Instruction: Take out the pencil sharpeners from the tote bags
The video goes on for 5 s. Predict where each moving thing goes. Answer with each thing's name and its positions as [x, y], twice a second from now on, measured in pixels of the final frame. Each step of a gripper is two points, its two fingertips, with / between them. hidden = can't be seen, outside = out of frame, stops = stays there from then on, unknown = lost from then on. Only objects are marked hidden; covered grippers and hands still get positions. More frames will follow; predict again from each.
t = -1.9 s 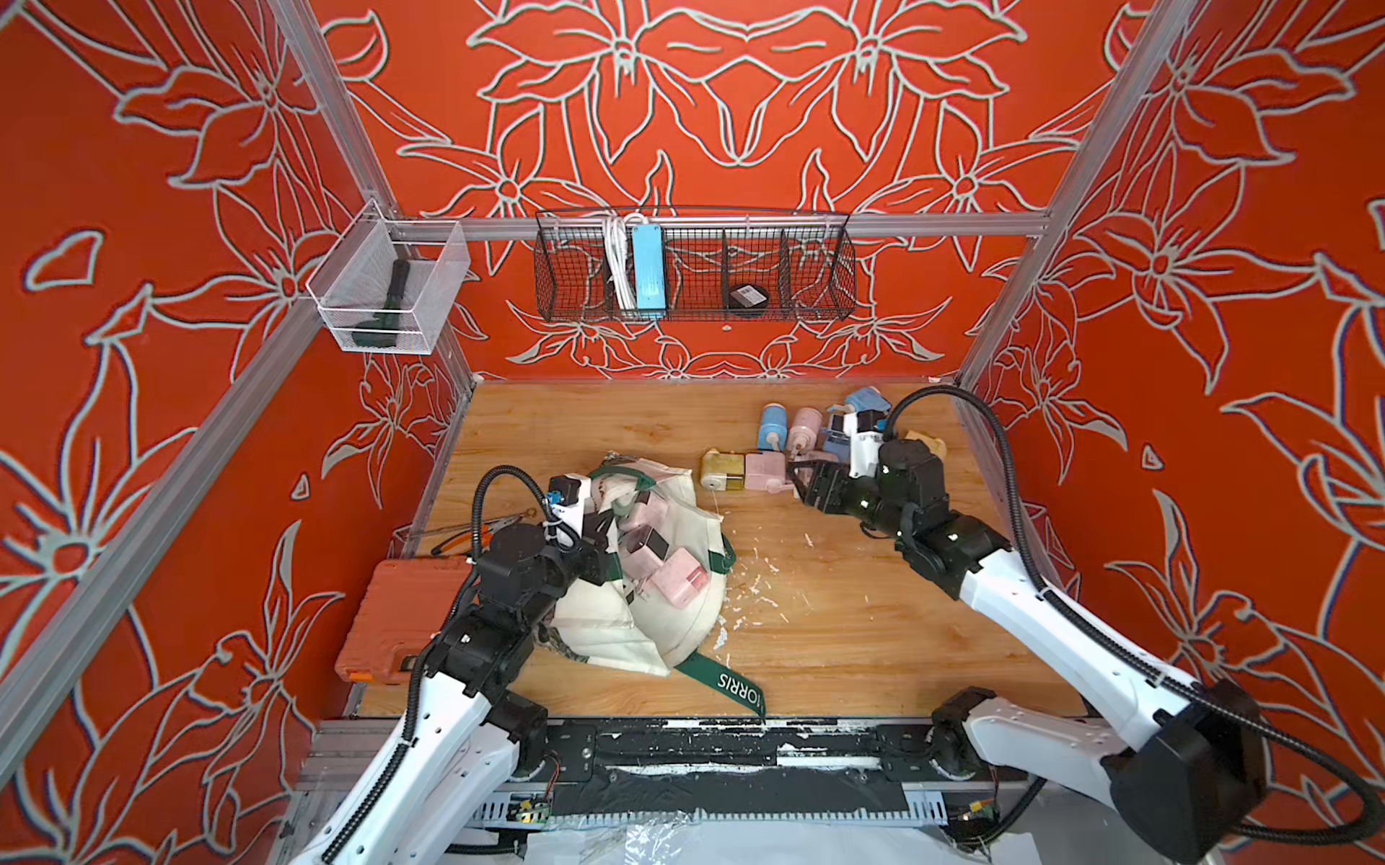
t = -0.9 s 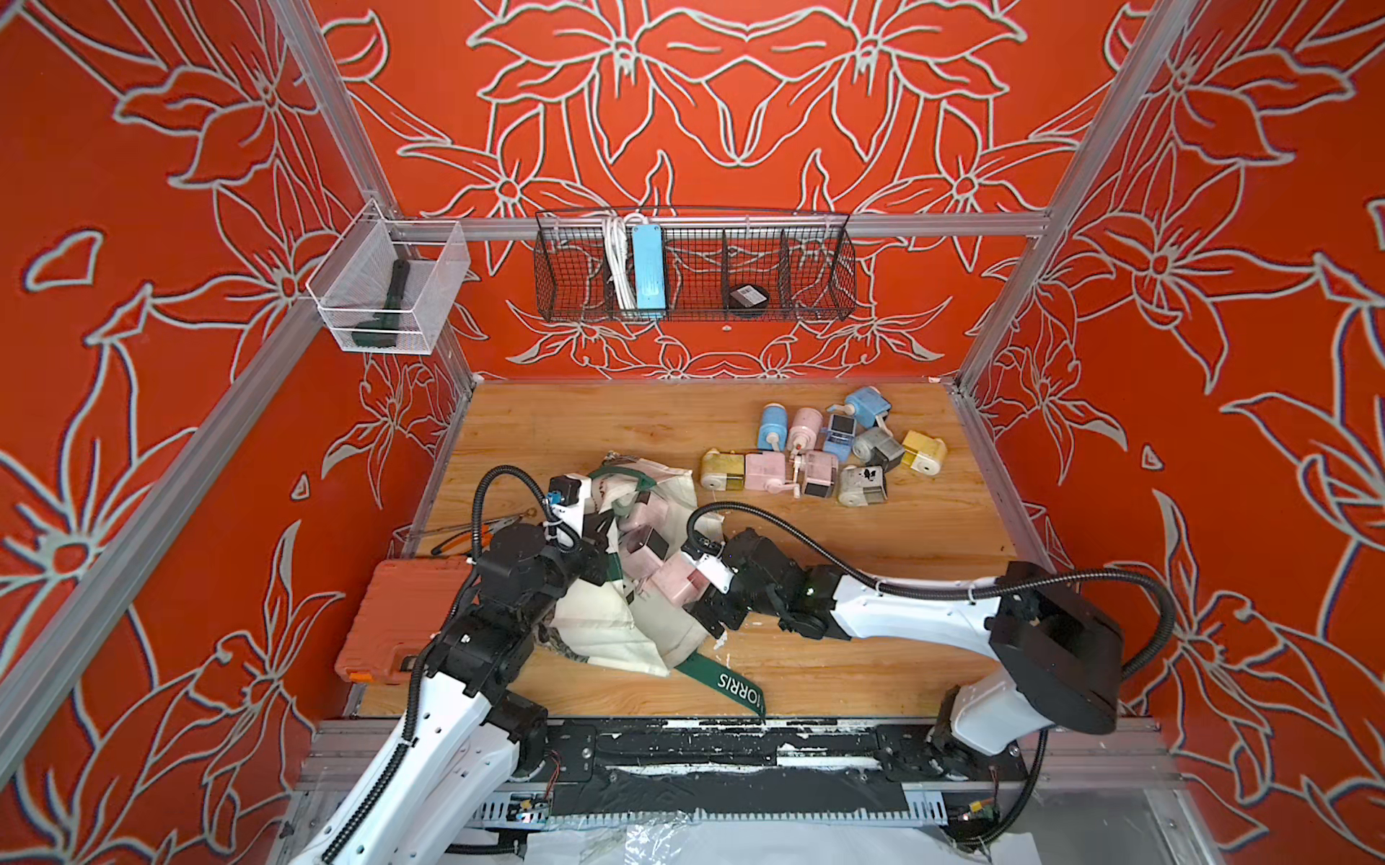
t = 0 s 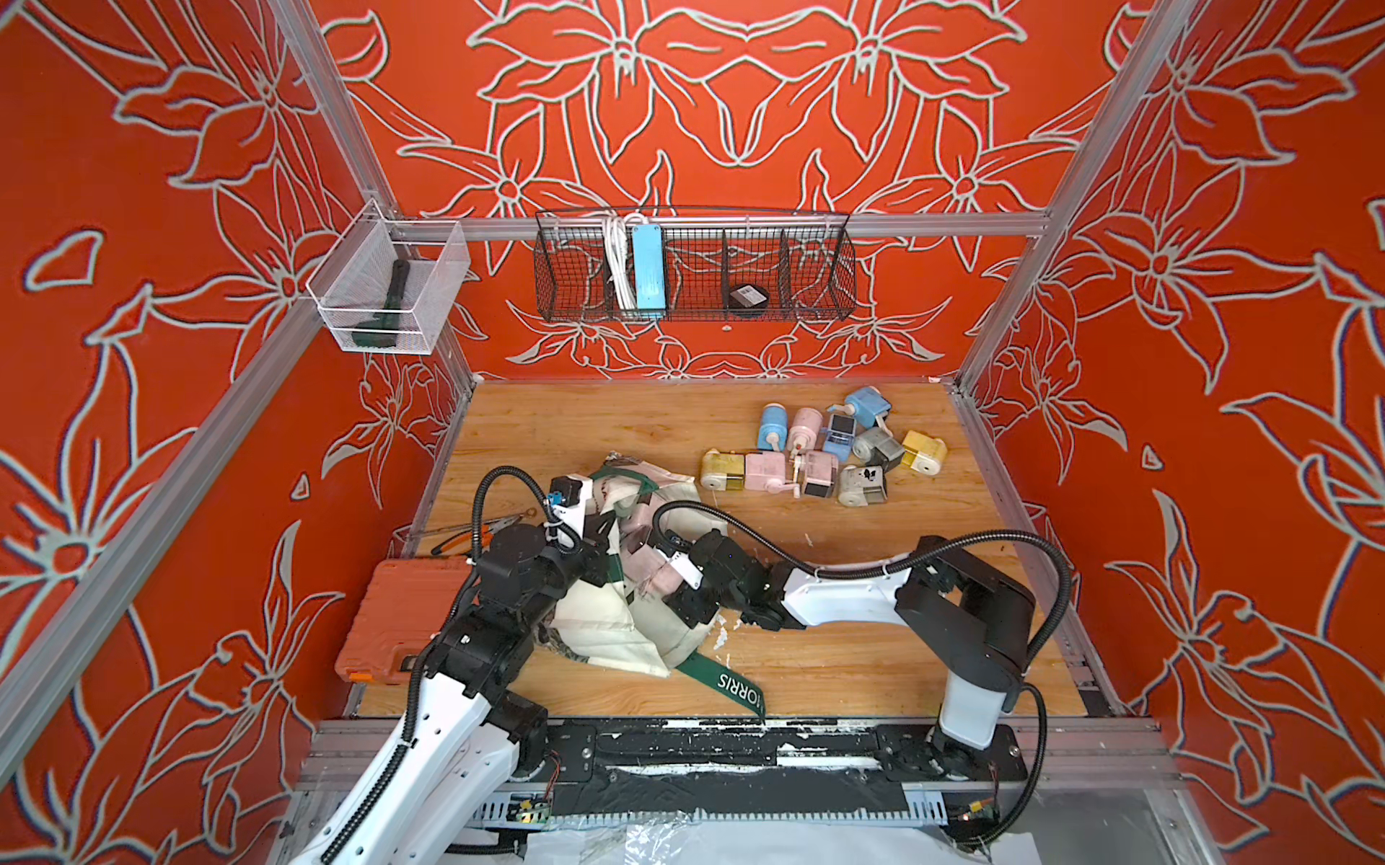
pink pencil sharpener: [673, 575] [701, 558] [816, 461] hidden hidden hidden [905, 495] stops
robot's right gripper: [664, 601]/[690, 564] [689, 577]/[720, 540] [794, 471]/[840, 462] [892, 466]/[937, 483] [901, 478]/[943, 498] [899, 473]/[939, 491] [893, 483]/[933, 501] [891, 482]/[936, 502] [906, 461]/[950, 483] [798, 475]/[835, 476] [680, 567]/[715, 562]

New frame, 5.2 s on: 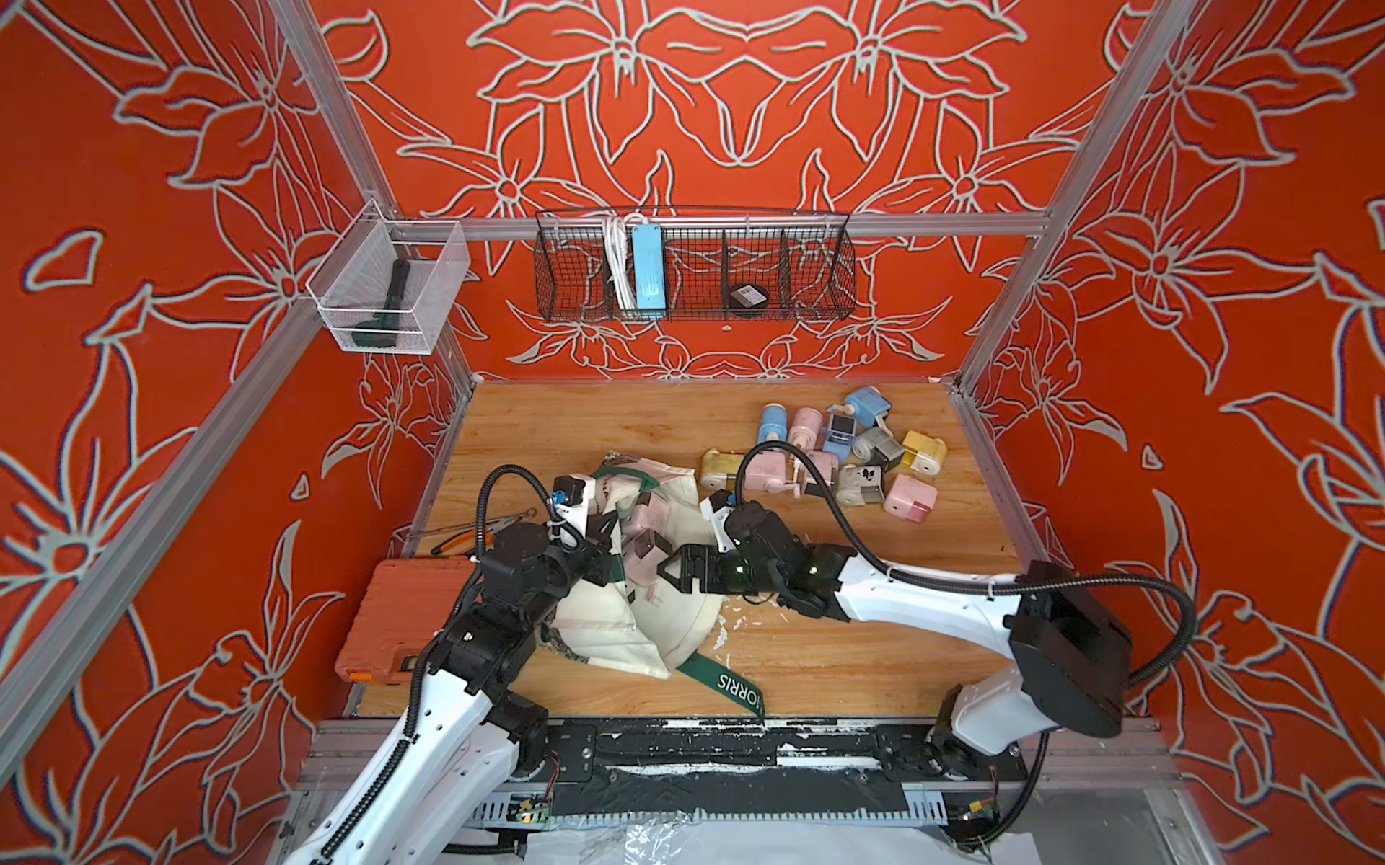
pink pencil sharpener with dark drawer: [647, 556] [647, 556] [645, 554] [647, 554] [693, 547] [753, 539] [835, 530] [916, 520] [961, 514] [952, 513] [950, 512]
robot's right gripper: [659, 568]/[698, 570] [641, 541]/[681, 561] [626, 546]/[658, 564] [628, 552]/[655, 563] [666, 558]/[694, 553] [762, 528]/[794, 516] [909, 479]/[946, 494] [970, 495]/[1003, 519] [951, 508]/[982, 531] [937, 500]/[967, 522] [929, 488]/[968, 516]

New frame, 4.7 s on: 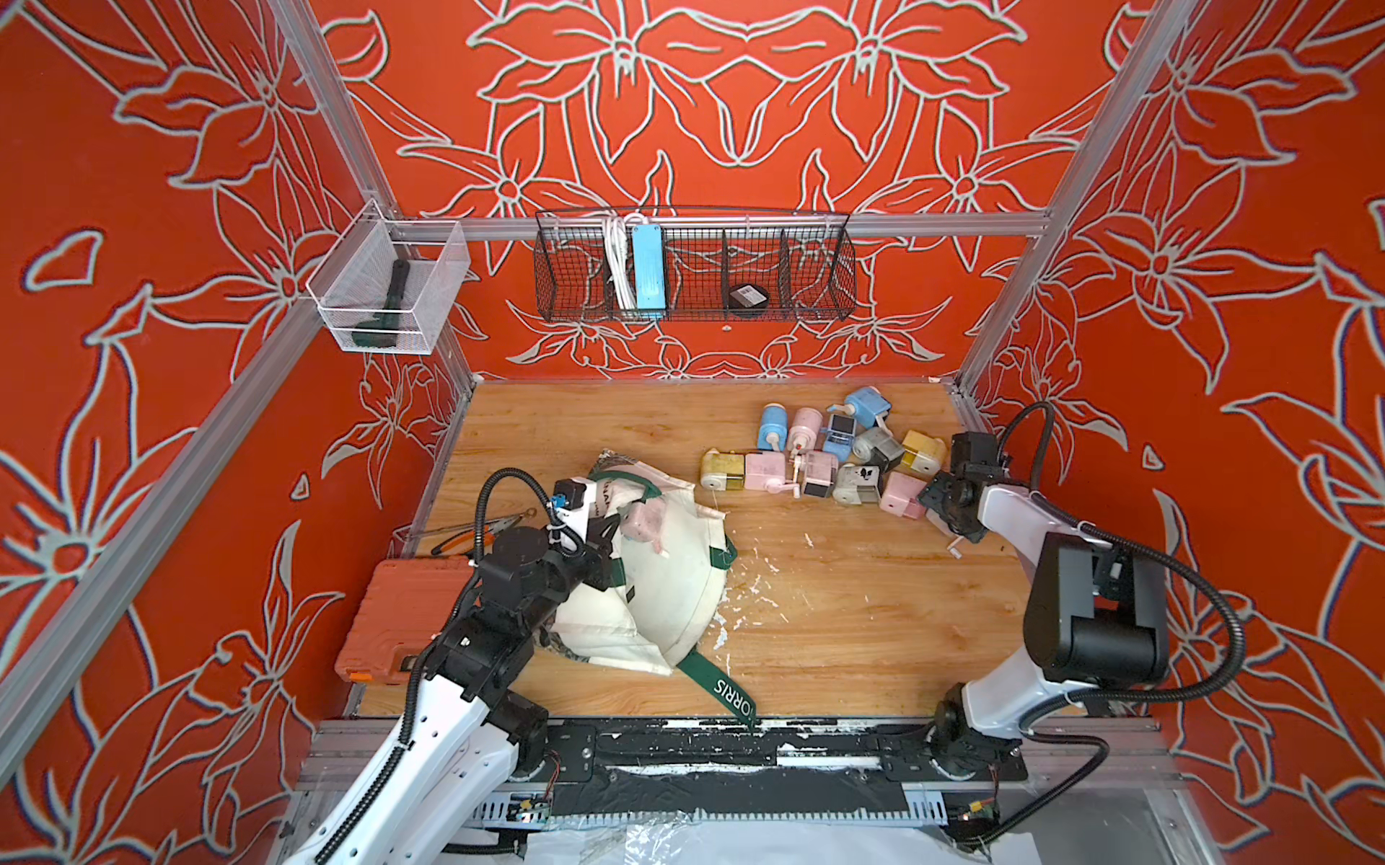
robot's right gripper: [933, 497]/[968, 523] [912, 465]/[951, 490] [729, 528]/[755, 518] [655, 636]/[674, 611] [631, 654]/[656, 606] [609, 622]/[640, 578] [611, 605]/[639, 570] [648, 581]/[679, 549] [632, 594]/[664, 552] [631, 577]/[662, 544] [626, 618]/[644, 583]

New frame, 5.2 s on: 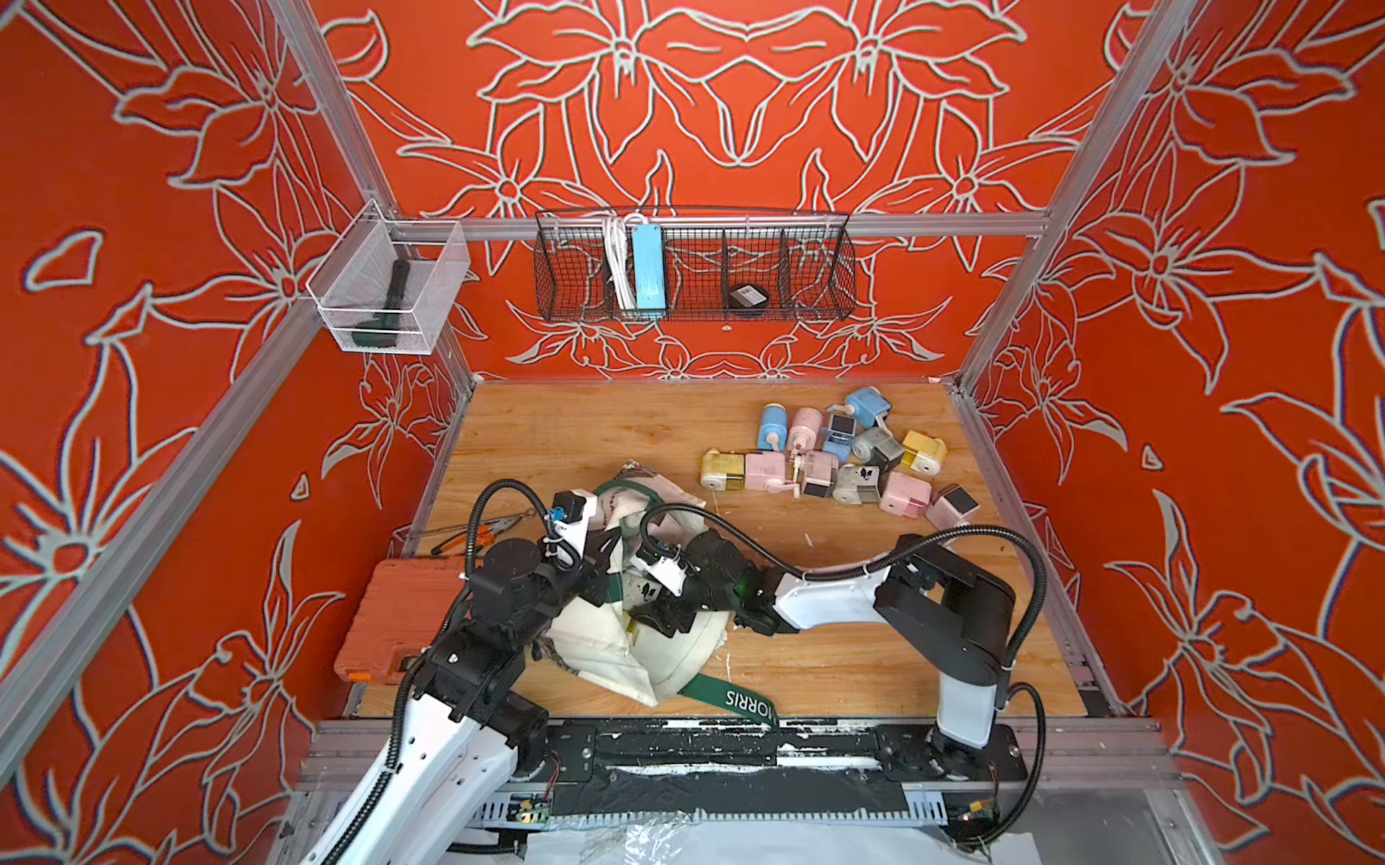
cream pencil sharpener: [641, 586] [641, 586] [642, 586] [660, 579] [723, 541] [764, 516] [741, 523] [727, 516] stops
robot's right gripper: [631, 618]/[648, 582] [649, 633]/[662, 592] [636, 618]/[648, 587] [659, 611]/[673, 578] [716, 599]/[734, 565] [760, 539]/[788, 523] [737, 546]/[764, 534] [723, 534]/[750, 525] [714, 528]/[748, 519] [731, 517]/[774, 505] [734, 554]/[768, 526]

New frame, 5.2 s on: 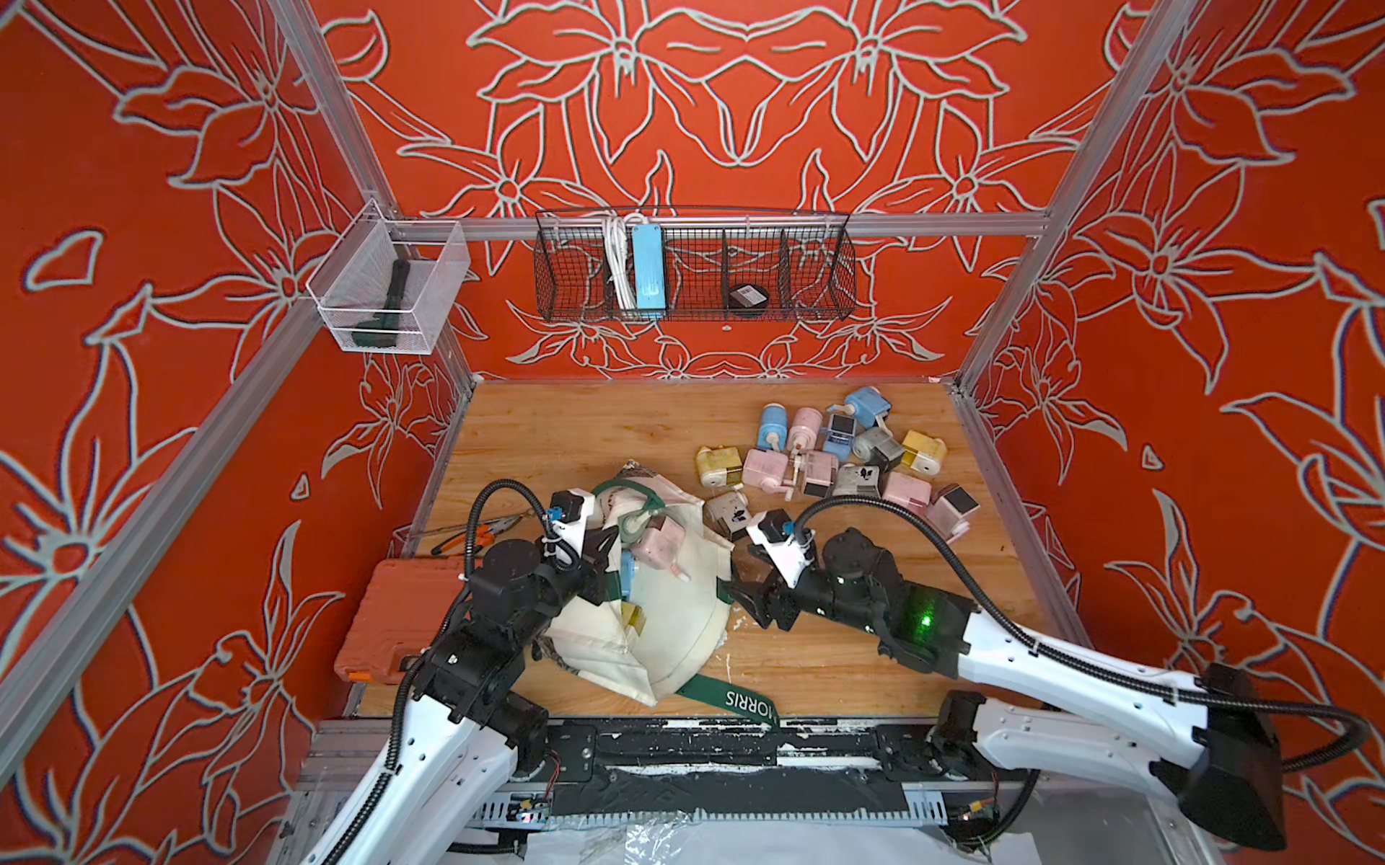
robot's right gripper: [723, 583]/[748, 549] [696, 626]/[709, 597] [673, 631]/[686, 603] [638, 615]/[660, 581] [607, 639]/[632, 593] [606, 622]/[626, 591] [638, 612]/[658, 585] [659, 608]/[677, 581] [690, 593]/[710, 567] [638, 638]/[661, 588] [600, 643]/[617, 596]

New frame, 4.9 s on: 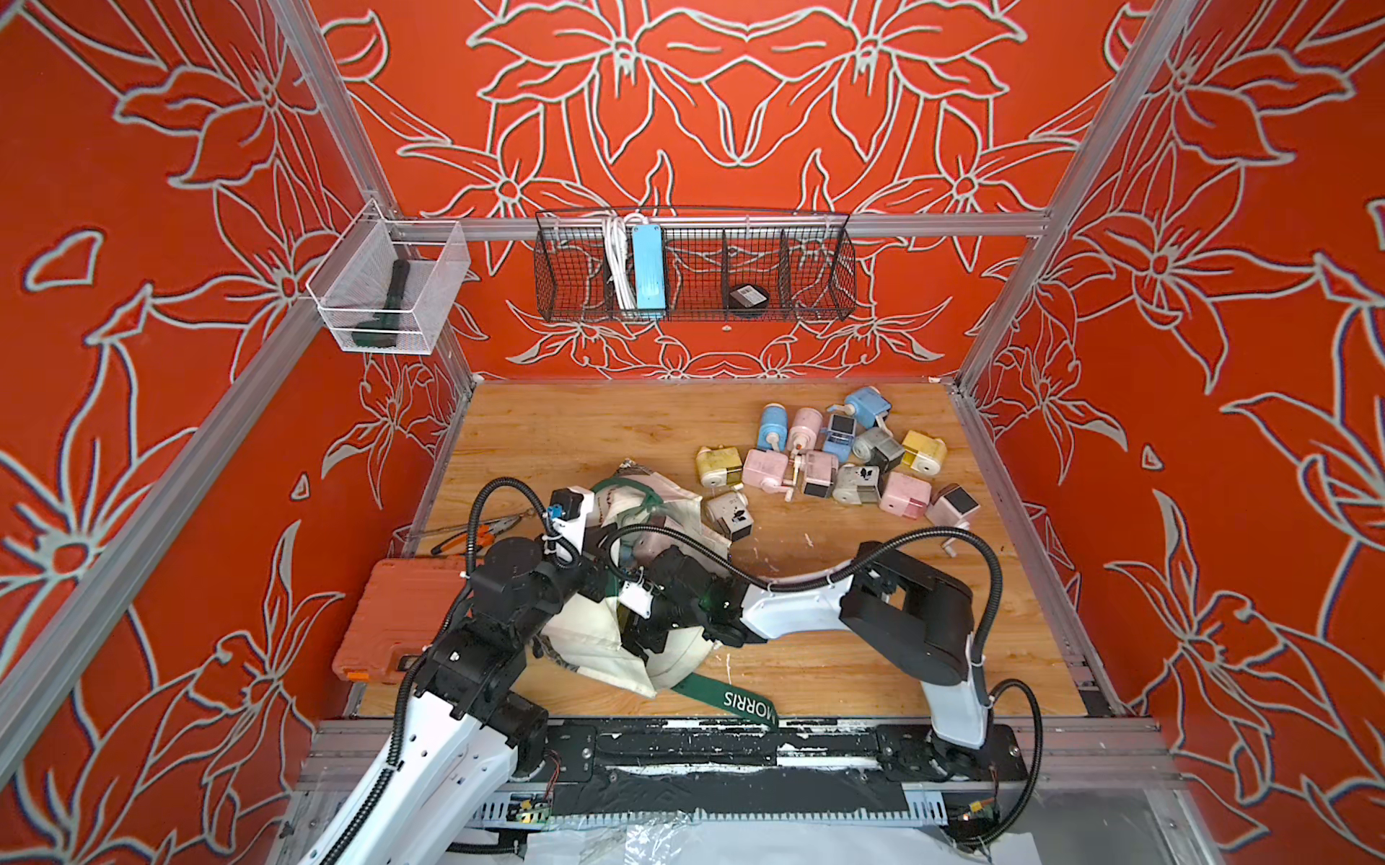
yellow pencil sharpener: hidden [621, 605] [619, 599] [619, 599] [617, 601] [647, 605] [712, 582] [786, 525] [779, 523] stops
robot's right gripper: [603, 646]/[621, 594] [618, 626]/[636, 589] [650, 607]/[670, 572] [604, 629]/[624, 578] [597, 629]/[615, 582] [642, 630]/[663, 581] [704, 608]/[732, 558] [771, 542]/[814, 524] [766, 534]/[810, 526] [754, 517]/[797, 511] [761, 499]/[809, 493]

